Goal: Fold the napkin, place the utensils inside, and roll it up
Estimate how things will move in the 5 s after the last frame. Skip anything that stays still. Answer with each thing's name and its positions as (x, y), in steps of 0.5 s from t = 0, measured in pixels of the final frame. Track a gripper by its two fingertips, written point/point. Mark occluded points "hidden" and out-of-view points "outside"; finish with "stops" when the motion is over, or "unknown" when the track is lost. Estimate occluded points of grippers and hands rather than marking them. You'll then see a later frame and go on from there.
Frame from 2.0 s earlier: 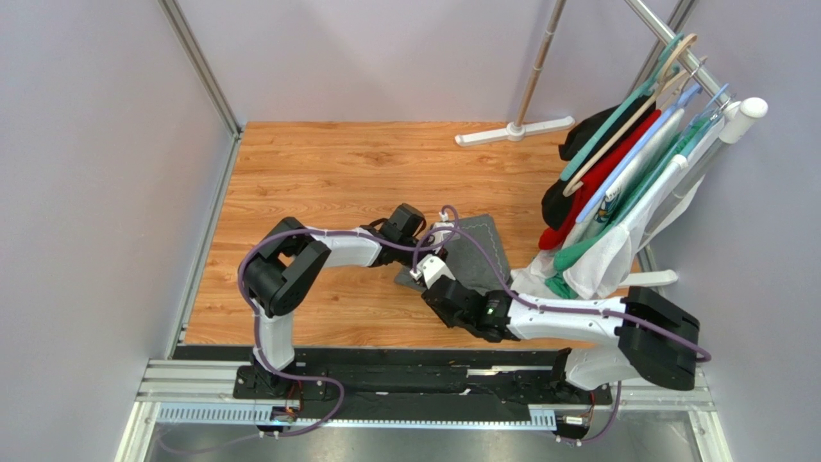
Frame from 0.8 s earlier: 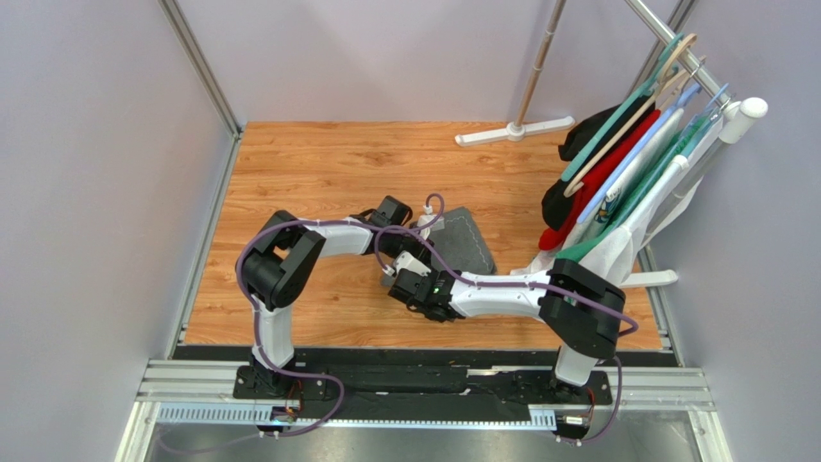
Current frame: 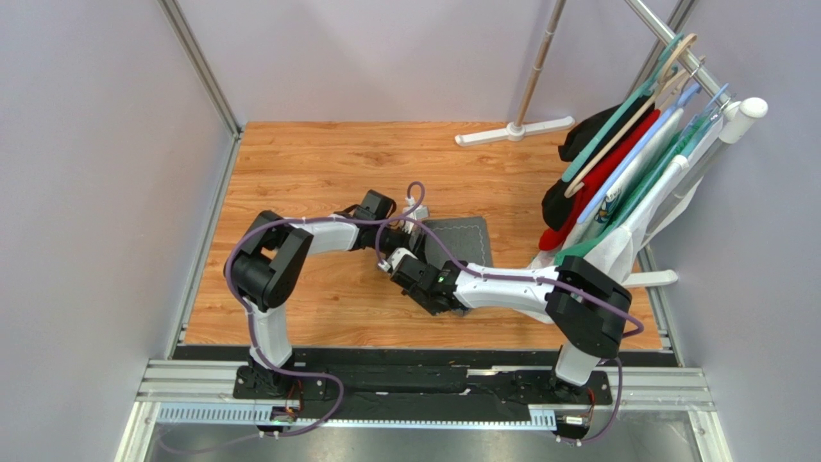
gray cloth napkin: (444, 259) (435, 264) (422, 272) (420, 275) (427, 277) (425, 276) (425, 276) (425, 276) (427, 278) (428, 274) (430, 269)
robot's left gripper: (418, 273)/(431, 280) (404, 259)/(423, 266) (399, 227)/(420, 233) (364, 229)/(390, 235) (364, 261)/(389, 267) (357, 295)/(381, 284) (374, 289)/(389, 275) (382, 287)/(387, 283) (389, 280)/(392, 277) stops
robot's right gripper: (435, 301)/(435, 301) (419, 299)/(419, 299) (409, 308)/(409, 308) (408, 312)/(408, 312) (412, 307)/(412, 307) (411, 305)/(411, 305) (410, 305)/(410, 305) (410, 305)/(410, 305) (409, 304)/(410, 304) (410, 301)/(415, 299) (408, 293)/(422, 281)

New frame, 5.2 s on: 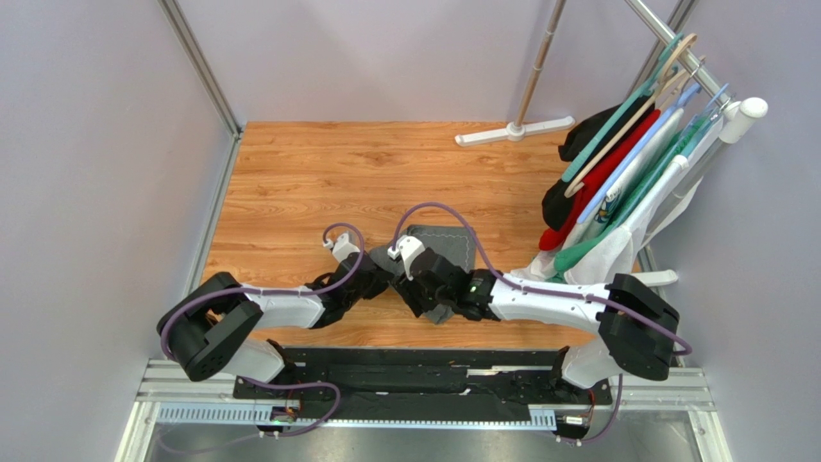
gray cloth napkin: (431, 267) (432, 267) (433, 267) (427, 268) (415, 276) (414, 280) (420, 279) (426, 278) (427, 278) (433, 280) (438, 283)
robot's left gripper: (391, 274)/(391, 274) (392, 274)/(392, 274) (393, 274)/(393, 274) (380, 270)/(393, 263) (340, 252)/(356, 244) (360, 278)/(375, 271) (381, 277)/(392, 270) (397, 271)/(402, 267) (401, 267)/(405, 265) (406, 270)/(410, 269) (406, 272)/(410, 271)
robot's right gripper: (407, 299)/(421, 285) (409, 305)/(424, 288) (411, 302)/(423, 289) (413, 291)/(414, 290) (396, 300)/(397, 299) (399, 298)/(400, 298) (402, 294)/(403, 295) (404, 292)/(405, 292) (403, 290)/(404, 291) (413, 281)/(435, 278) (393, 299)/(412, 288)

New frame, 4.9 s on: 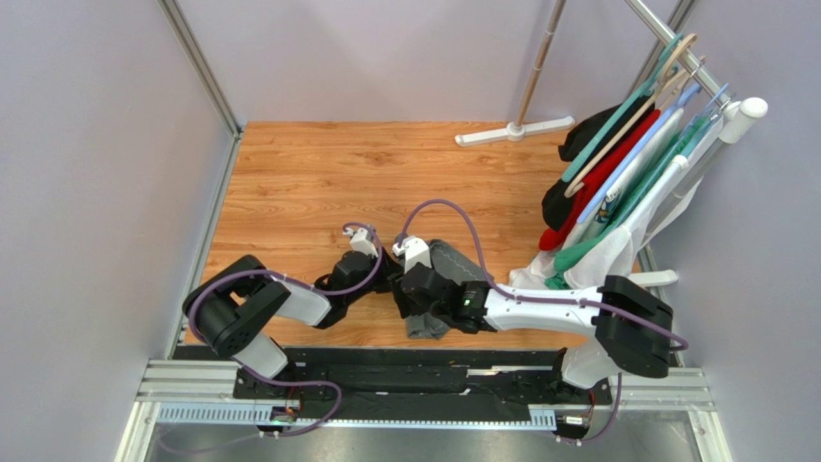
robot's left gripper: (407, 271)/(410, 271) (405, 273)/(408, 272) (401, 274)/(405, 273) (390, 274)/(399, 272) (363, 255)/(380, 250) (363, 271)/(379, 268) (381, 280)/(394, 277) (397, 279)/(407, 276) (408, 277)/(415, 275) (414, 275)/(414, 275) (416, 275)/(416, 275)
robot's right gripper: (397, 298)/(416, 287) (399, 303)/(414, 295) (398, 303)/(409, 297) (400, 297)/(400, 297) (399, 294)/(399, 294) (411, 302)/(411, 302) (418, 305)/(418, 305) (417, 305)/(417, 305) (417, 304)/(417, 304) (413, 302)/(414, 302) (419, 303)/(427, 303)

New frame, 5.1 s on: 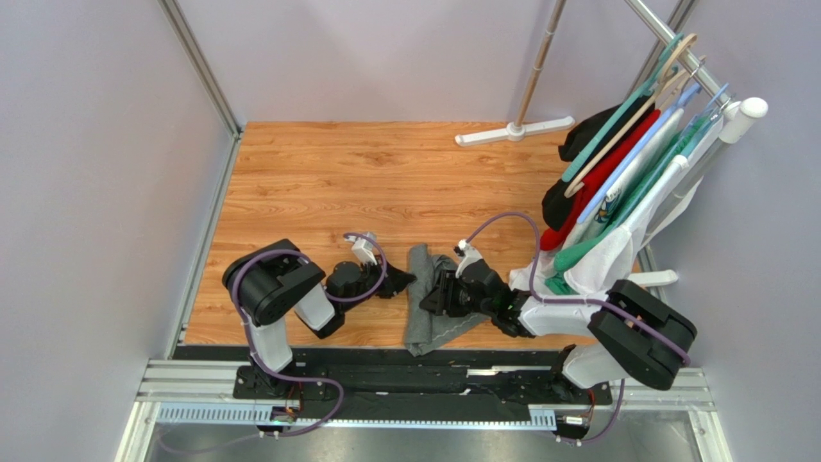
robot's left gripper: (416, 275)/(416, 275) (414, 276)/(414, 276) (414, 278)/(414, 278) (412, 277)/(412, 277) (412, 278)/(412, 278) (410, 278)/(410, 278) (387, 261)/(406, 260) (383, 271)/(401, 270) (390, 277)/(405, 275) (400, 275)/(412, 273) (411, 273)/(411, 273)
robot's right gripper: (421, 304)/(433, 304) (431, 298)/(448, 298) (428, 290)/(446, 289) (408, 300)/(428, 292) (403, 313)/(424, 302) (416, 312)/(420, 310) (413, 304)/(415, 304) stops

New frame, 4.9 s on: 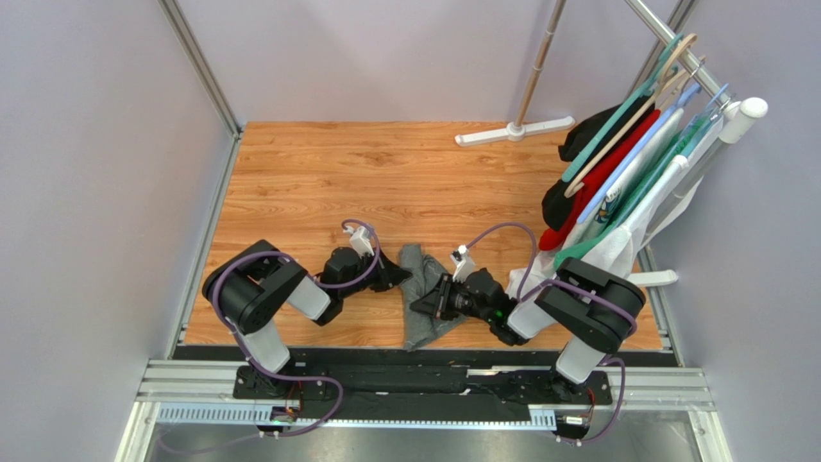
gray cloth napkin: (430, 296) (423, 288) (413, 286) (411, 286) (412, 285) (412, 283) (416, 284) (418, 285) (417, 282) (406, 271) (398, 274)
robot's left gripper: (411, 273)/(411, 273) (404, 262)/(404, 262) (400, 261)/(400, 261) (399, 262)/(399, 262) (387, 261)/(399, 260) (379, 249)/(401, 248) (383, 270)/(402, 268) (395, 269)/(410, 267) (411, 266)/(412, 266) (400, 250)/(400, 250) (396, 257)/(396, 257)
robot's right gripper: (412, 305)/(413, 306) (405, 297)/(422, 295) (384, 296)/(410, 283) (386, 311)/(408, 299) (392, 303)/(393, 302) (399, 302)/(400, 301) (409, 303)/(409, 303) (411, 303)/(412, 303) (410, 302)/(411, 302) (403, 292)/(417, 289) (373, 296)/(399, 281)

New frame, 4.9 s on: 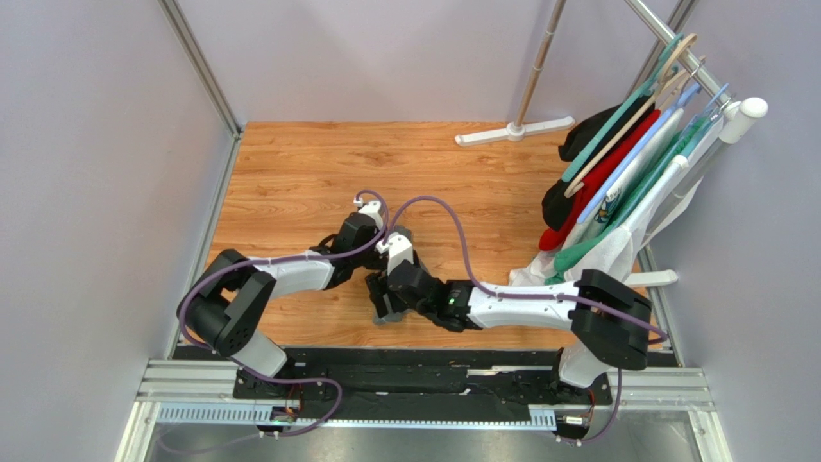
robot's left gripper: (396, 257)/(396, 257) (397, 257)/(397, 257) (380, 249)/(403, 249) (375, 265)/(396, 264) (391, 262)/(407, 262) (395, 265)/(408, 264) (395, 260)/(395, 260) (398, 259)/(398, 259) (405, 258)/(405, 258) (406, 259)/(406, 259) (388, 252)/(414, 257)
robot's right gripper: (373, 296)/(399, 281) (377, 306)/(398, 292) (391, 294)/(392, 293) (402, 298)/(403, 298) (404, 299)/(405, 299) (399, 298)/(400, 298) (393, 294)/(395, 293) (392, 295)/(412, 285) (401, 292)/(416, 285) (394, 292)/(406, 287) (400, 292)/(410, 289)

